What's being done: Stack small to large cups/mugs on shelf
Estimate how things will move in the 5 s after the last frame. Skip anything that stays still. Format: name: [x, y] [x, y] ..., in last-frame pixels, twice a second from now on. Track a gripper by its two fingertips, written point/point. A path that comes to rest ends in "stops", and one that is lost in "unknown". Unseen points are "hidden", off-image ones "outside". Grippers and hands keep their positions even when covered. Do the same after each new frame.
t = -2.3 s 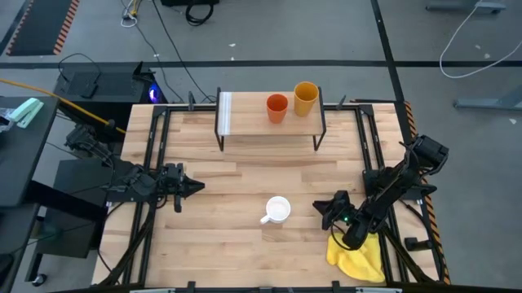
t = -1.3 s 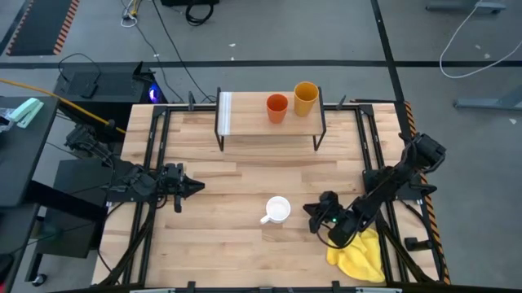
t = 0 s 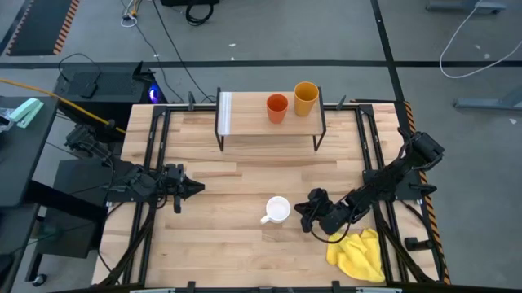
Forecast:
white mug: [277, 211] [277, 211] [276, 210] [269, 209] [268, 209] [263, 210] stops
robot's left gripper: [205, 186]/[205, 188] [205, 186]/[205, 188] [205, 186]/[205, 188] [205, 186]/[205, 188] [205, 186]/[205, 188] [205, 186]/[205, 188] [206, 187]/[206, 189] [210, 192]/[211, 194] [225, 204]/[225, 207] [237, 206]/[238, 208] [242, 213]/[243, 214]
robot's right gripper: [294, 208]/[295, 206] [292, 208]/[294, 207] [288, 212]/[289, 210] [282, 209]/[282, 208] [280, 205]/[281, 204] [274, 200]/[275, 199] [278, 200]/[278, 199] [283, 199]/[284, 198] [285, 200]/[285, 198] [290, 205]/[290, 203] [299, 209]/[299, 208]

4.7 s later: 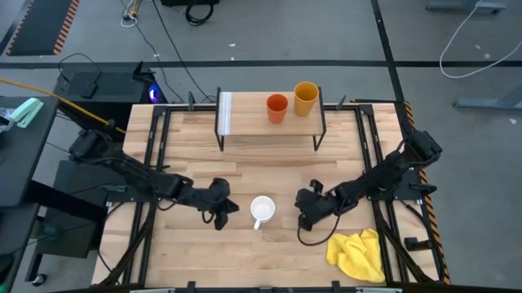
robot's left gripper: [239, 208]/[239, 209] [246, 216]/[246, 218] [251, 224]/[251, 227] [252, 219]/[253, 221] [253, 221]/[254, 224] [256, 224]/[257, 227] [256, 224]/[257, 227] [256, 224]/[257, 227] [256, 224]/[257, 227] [260, 225]/[261, 228] [260, 228]/[261, 231]
robot's right gripper: [294, 206]/[295, 205] [300, 210]/[301, 209] [304, 214]/[305, 213] [306, 215]/[307, 214] [306, 215]/[307, 213] [298, 214]/[299, 212] [289, 211]/[290, 209] [287, 209]/[287, 208] [283, 208]/[284, 207] [282, 209]/[282, 208] [274, 212]/[274, 211]

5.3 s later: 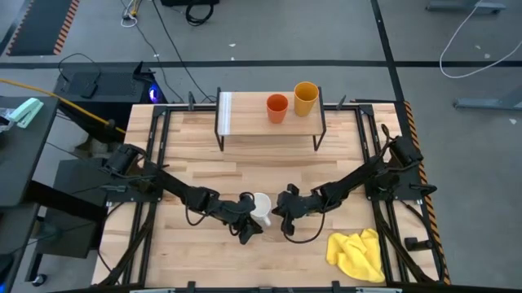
robot's right gripper: [272, 213]/[272, 212] [273, 216]/[273, 216] [266, 225]/[266, 224] [276, 224]/[276, 223] [274, 223]/[274, 222] [267, 223]/[267, 222] stops

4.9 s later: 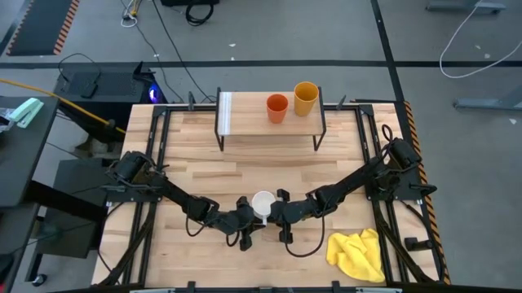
white mug: [263, 205] [264, 203] [265, 202] [265, 195] [258, 174] [244, 137] [244, 116] [250, 110] stops
robot's left gripper: [265, 223]/[266, 225] [266, 222]/[266, 223] [266, 221]/[267, 222] [269, 216]/[270, 216] [263, 197]/[263, 197] [250, 157]/[250, 157] [251, 128]/[251, 128] [260, 124]/[260, 124] stops
robot's right gripper: [265, 221]/[265, 220] [266, 221]/[266, 220] [273, 221]/[273, 220] [290, 226]/[290, 226] [297, 230]/[297, 230] [298, 229]/[298, 228] [298, 226]/[298, 225] stops

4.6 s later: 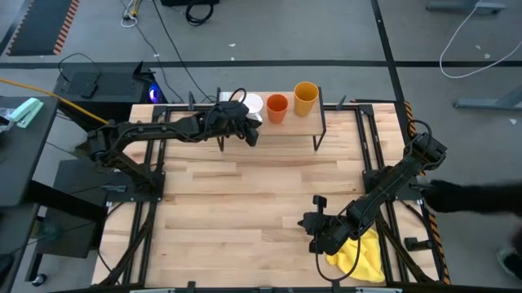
robot's left gripper: [260, 123]/[261, 123] [260, 123]/[261, 124] [260, 124]/[261, 125] [259, 123]/[262, 125] [257, 125]/[260, 127] [250, 145]/[252, 148] [232, 171]/[235, 175] [230, 197]/[231, 202] [227, 219]/[227, 224] [222, 230]/[222, 235] [205, 251]/[202, 256]
robot's right gripper: [298, 224]/[299, 224] [298, 224]/[299, 224] [298, 224]/[299, 224] [298, 224]/[299, 224] [299, 224]/[299, 224] [299, 224]/[299, 224] [299, 224]/[299, 224] [301, 229]/[302, 228] [305, 230]/[305, 229] [313, 231]/[313, 230] [332, 241]/[331, 240]

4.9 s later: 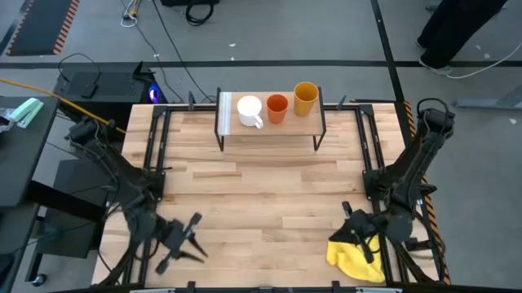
robot's left gripper: [207, 259]/[204, 263] [186, 225]/[183, 229] [173, 213]/[169, 218] [168, 201]/[164, 205] [163, 197]/[159, 201] [164, 198]/[160, 203] stops
robot's right gripper: [328, 239]/[327, 239] [340, 236]/[340, 236] [347, 221]/[346, 220] [347, 191]/[346, 190] [348, 171]/[347, 171] [366, 161]/[366, 160] [382, 163]/[382, 163] [374, 167]/[373, 166] [395, 179]/[395, 178] [408, 187]/[407, 187] [400, 178]/[399, 177]

